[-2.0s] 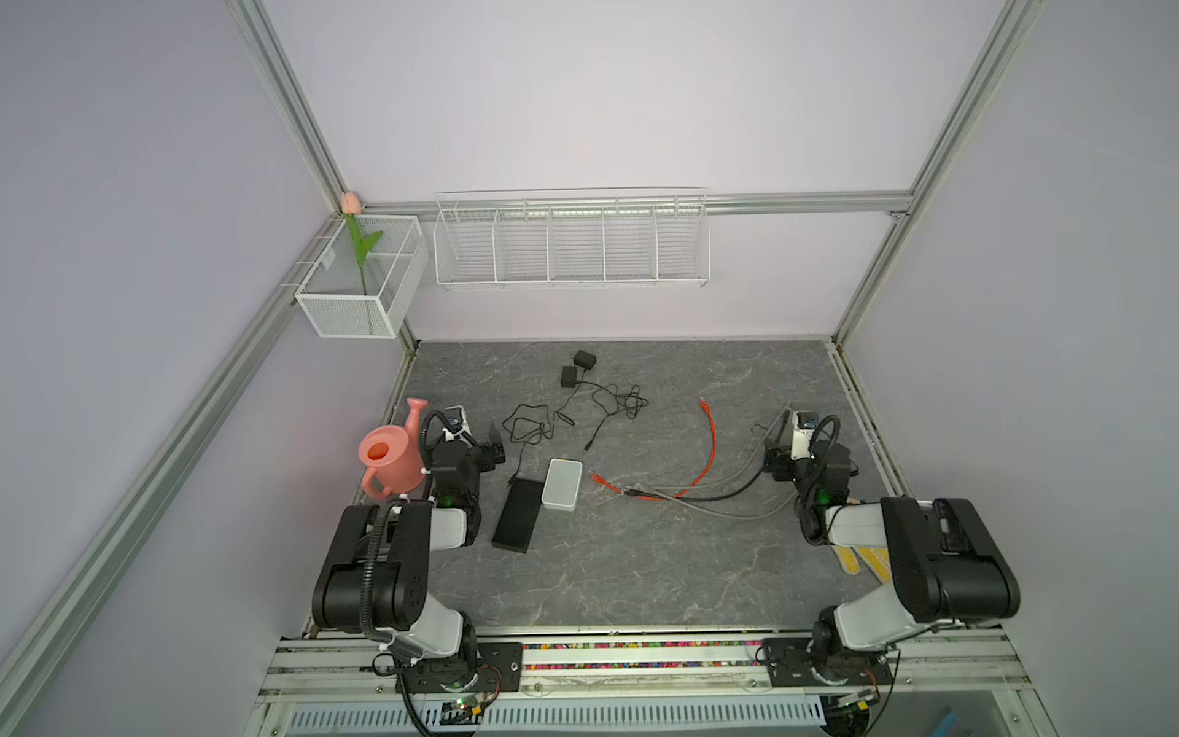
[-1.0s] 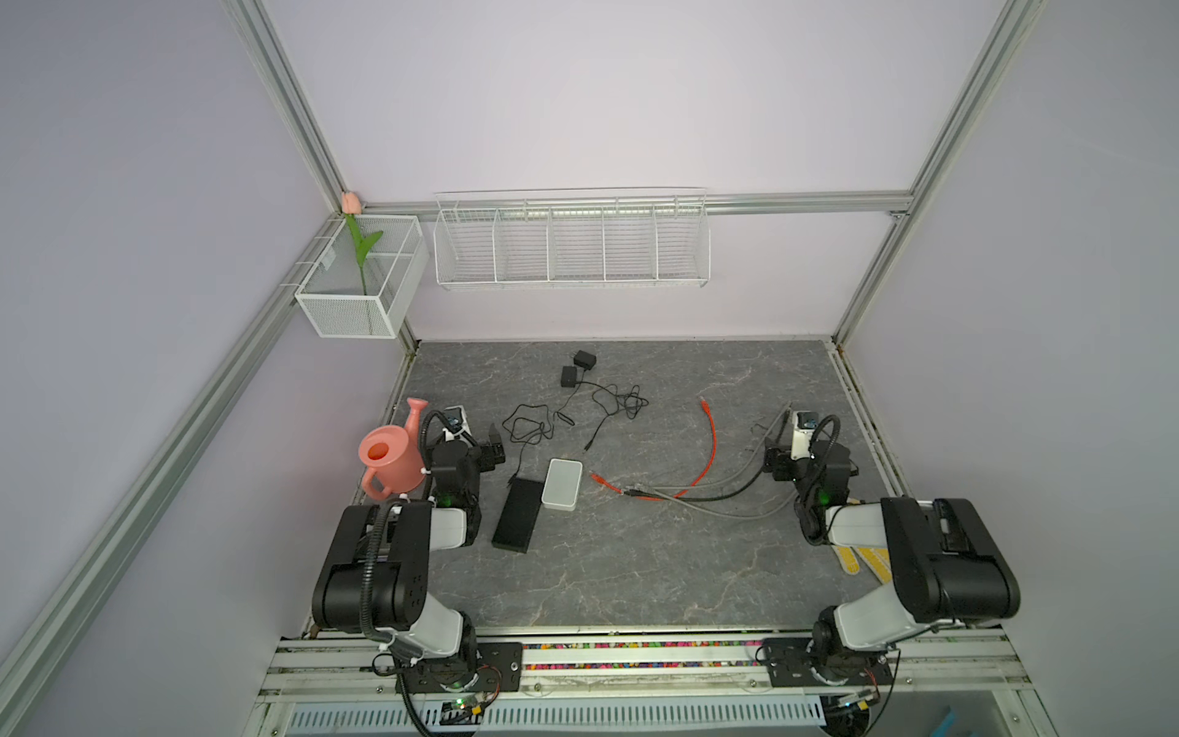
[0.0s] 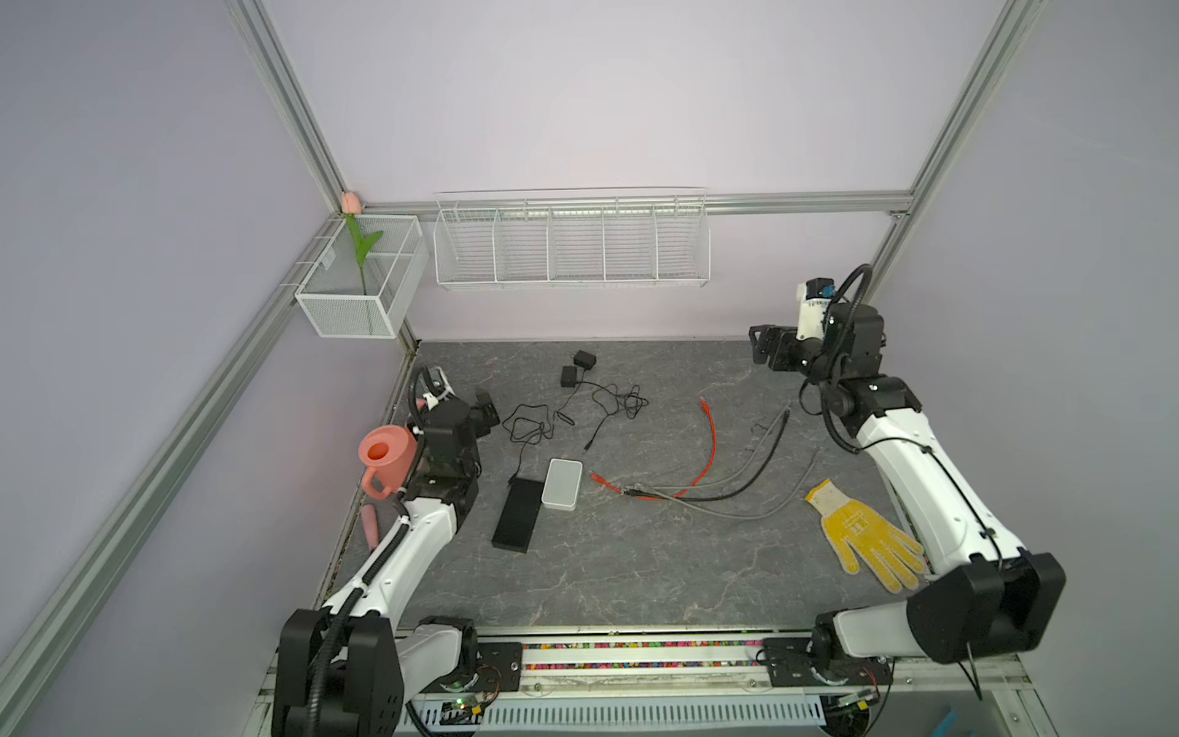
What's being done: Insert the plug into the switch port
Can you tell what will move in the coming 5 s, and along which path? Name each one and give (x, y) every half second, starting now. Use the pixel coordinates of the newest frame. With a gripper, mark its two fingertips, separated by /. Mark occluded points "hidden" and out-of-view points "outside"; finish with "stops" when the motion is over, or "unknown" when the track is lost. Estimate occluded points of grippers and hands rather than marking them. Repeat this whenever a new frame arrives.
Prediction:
black power adapter cable with plug: (538, 418) (538, 418) (538, 418) (538, 418) (543, 416) (549, 414) (555, 412) (558, 411) (562, 413) (572, 415) (581, 418)
left gripper: (448, 389)/(481, 387) (501, 415)/(510, 432) (515, 430)/(524, 442) (522, 444)/(536, 445) (540, 433)/(547, 431) (544, 434)/(551, 432) (548, 436)/(554, 433) (551, 437)/(556, 433) (543, 438)/(551, 444) (527, 441)/(543, 466) (511, 503)/(544, 499)
right gripper: (752, 330)/(755, 361) (677, 401)/(684, 424) (674, 432)/(684, 458) (683, 456)/(695, 486) (698, 472)/(715, 509) (651, 472)/(671, 504) (604, 473)/(628, 500) (557, 459)/(581, 480) (570, 444)/(580, 455) (598, 416)/(602, 423) (613, 437)/(616, 444)

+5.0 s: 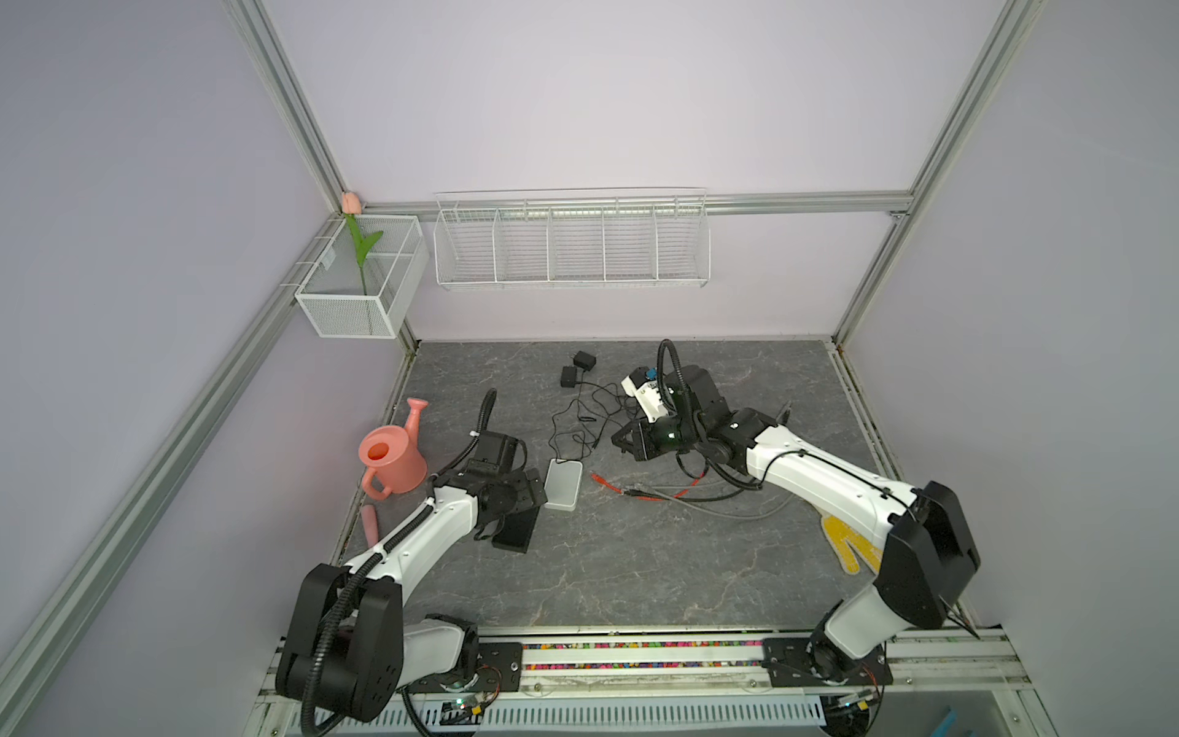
black network switch: (518, 514) (527, 514) (527, 514) (532, 492) (570, 539) (593, 557) (601, 544) (604, 524) (604, 513) stops
black power adapter cable with plug: (580, 418) (586, 420) (591, 420) (598, 420) (610, 417) (618, 416) (621, 416) (621, 416) (619, 416) (614, 416) (602, 420)
left gripper: (510, 501)/(543, 497) (514, 523)/(551, 516) (510, 525)/(549, 520) (514, 503)/(554, 499) (555, 537)/(591, 547) (578, 550)/(615, 564) (585, 538)/(621, 551) (588, 520)/(622, 530) (587, 511)/(621, 521) (582, 516)/(615, 528) (582, 517)/(613, 531)
right gripper: (612, 437)/(615, 444) (625, 442)/(628, 448) (637, 439)/(641, 446) (648, 440)/(652, 446) (677, 424)/(681, 429) (698, 419)/(701, 425) (702, 423)/(706, 428) (700, 427)/(703, 432) (688, 429)/(692, 435) (664, 428)/(667, 435) (626, 436)/(630, 443)

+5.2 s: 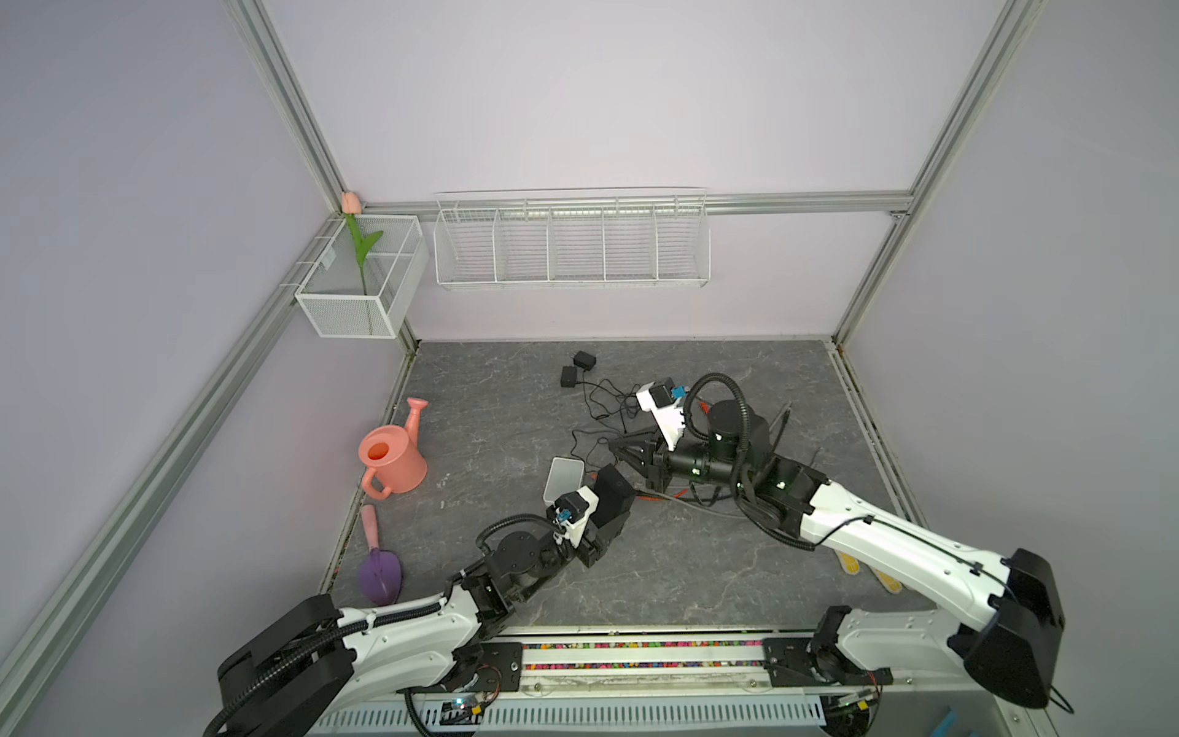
left gripper: (584, 516)/(613, 531) (582, 516)/(613, 529) (580, 516)/(612, 529) (580, 516)/(612, 529) (580, 518)/(612, 531) (579, 519)/(610, 532) (577, 520)/(609, 532) (575, 522)/(606, 534) (571, 524)/(602, 537) stops
right gripper: (608, 442)/(612, 448) (602, 454)/(606, 459) (603, 456)/(606, 462) (604, 462)/(607, 468) (602, 469)/(606, 474) (599, 470)/(603, 475) (596, 470)/(600, 475) (591, 471)/(595, 476) (586, 472)/(589, 477) stops

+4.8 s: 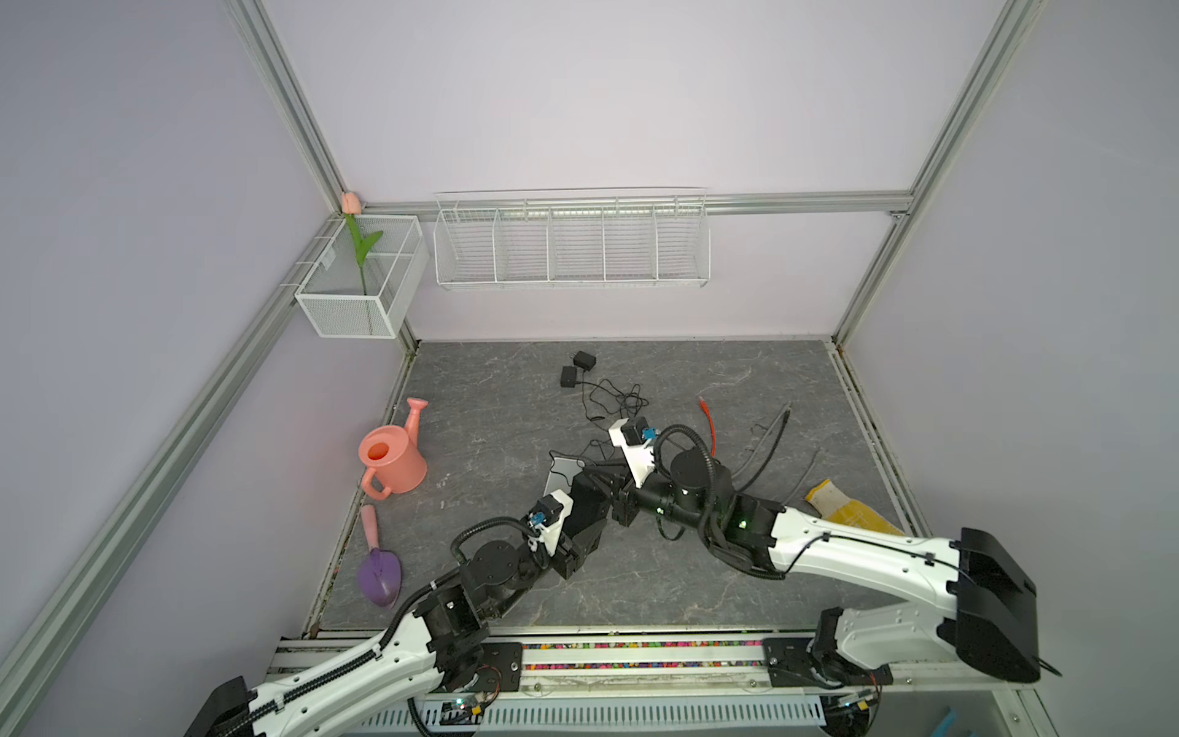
black network switch: (584, 523) (583, 525) (580, 525) (577, 525) (572, 525) (570, 527) (568, 527) (553, 507) (541, 496) (533, 491) (525, 486)
black power adapter cable with plug: (582, 433) (582, 433) (582, 433) (580, 433) (580, 433) (580, 433) (580, 433) (575, 429) (565, 427) (555, 425) (545, 424)
white network switch: (564, 481) (564, 481) (564, 481) (564, 481) (564, 481) (564, 481) (564, 481) (565, 482) (562, 478) (556, 469) (550, 460)
left gripper: (564, 527)/(597, 540) (562, 528)/(596, 541) (560, 529)/(593, 542) (557, 529)/(590, 542) (554, 529)/(585, 542) (551, 530)/(581, 543) (549, 531)/(579, 544) (535, 512)/(569, 520) (523, 502)/(560, 505) (515, 497)/(554, 496) (508, 493)/(548, 486)
right gripper: (582, 472)/(586, 477) (581, 473)/(585, 479) (578, 474)/(582, 479) (576, 475)/(580, 481) (573, 474)/(576, 480) (571, 477)/(575, 482) (570, 477)/(573, 484) (609, 467)/(622, 487) (616, 465)/(632, 489) (593, 466)/(608, 488) (570, 468)/(583, 487)

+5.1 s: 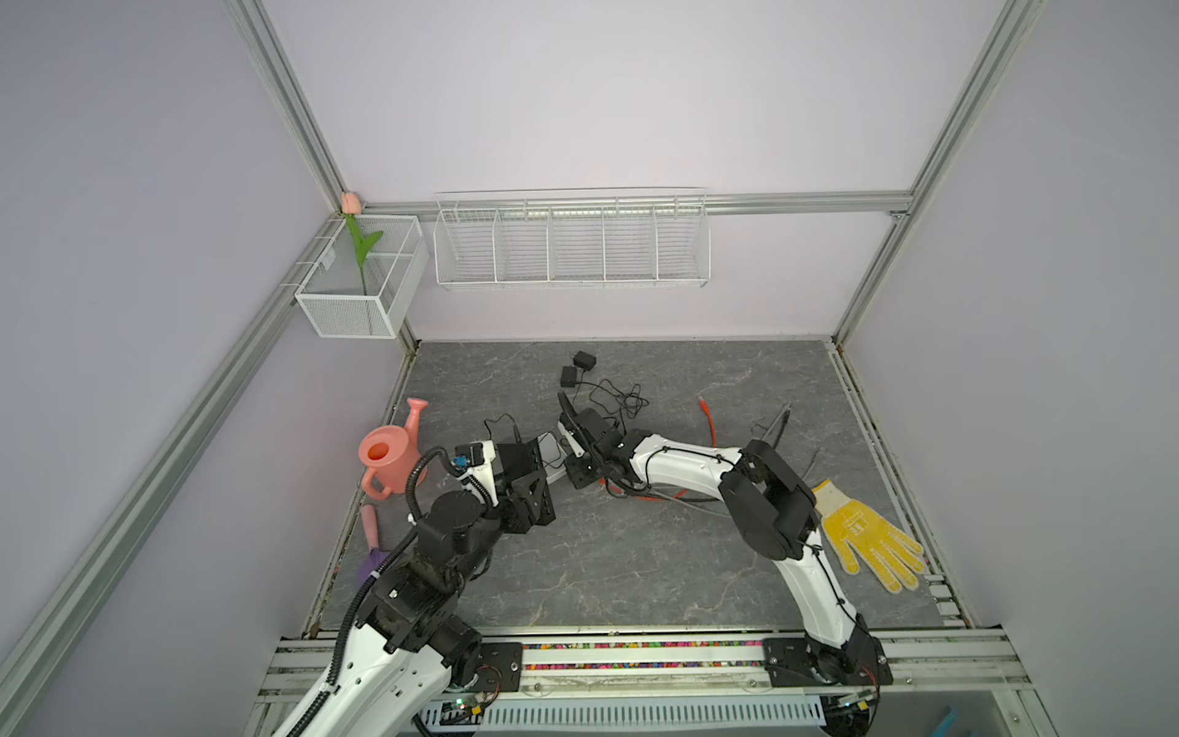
black network switch: (523, 485) (556, 510) (561, 523) (566, 536) stops
left gripper: (507, 492)/(547, 485) (536, 510)/(573, 511) (543, 514)/(581, 514) (551, 518)/(589, 518) (545, 510)/(562, 529) (559, 504)/(578, 518) (572, 497)/(594, 507) (586, 490)/(610, 496) (590, 486)/(609, 499) (594, 482)/(609, 503) (599, 477)/(608, 507)
right gripper: (566, 468)/(578, 486) (611, 469)/(631, 492) (630, 481)/(649, 501) (648, 492)/(667, 510) (643, 488)/(661, 507) (644, 501)/(664, 519) (644, 513)/(667, 531) (645, 525)/(670, 544) (639, 529)/(665, 547) (632, 532)/(659, 551) (626, 536)/(654, 555)

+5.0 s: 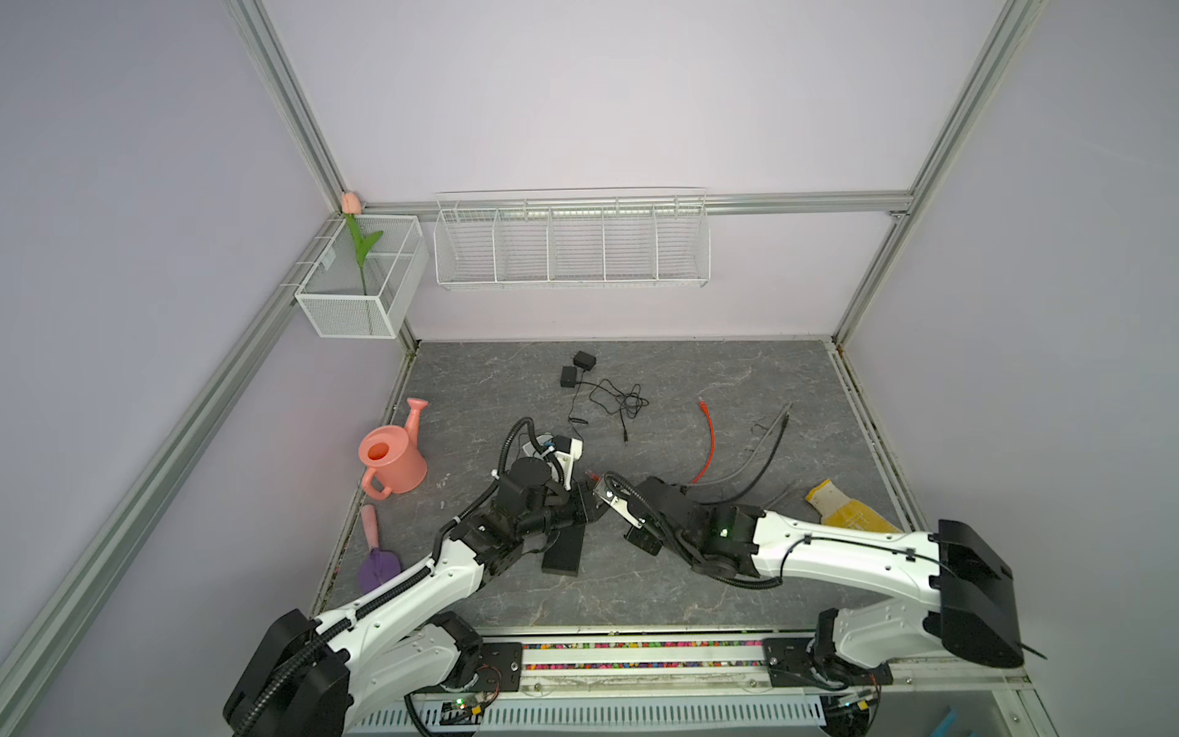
left gripper: (599, 477)/(608, 507) (595, 482)/(615, 502) (593, 487)/(618, 500) (591, 492)/(617, 503) (590, 494)/(614, 503) (572, 500)/(593, 514) (539, 512)/(554, 537) (527, 525)/(542, 555) stops
right gripper: (626, 536)/(654, 555) (632, 519)/(663, 542) (632, 513)/(668, 538) (625, 523)/(665, 547) (621, 520)/(659, 547) (618, 535)/(653, 558) (612, 573)/(644, 586) (595, 588)/(628, 597) (590, 586)/(623, 596) stops

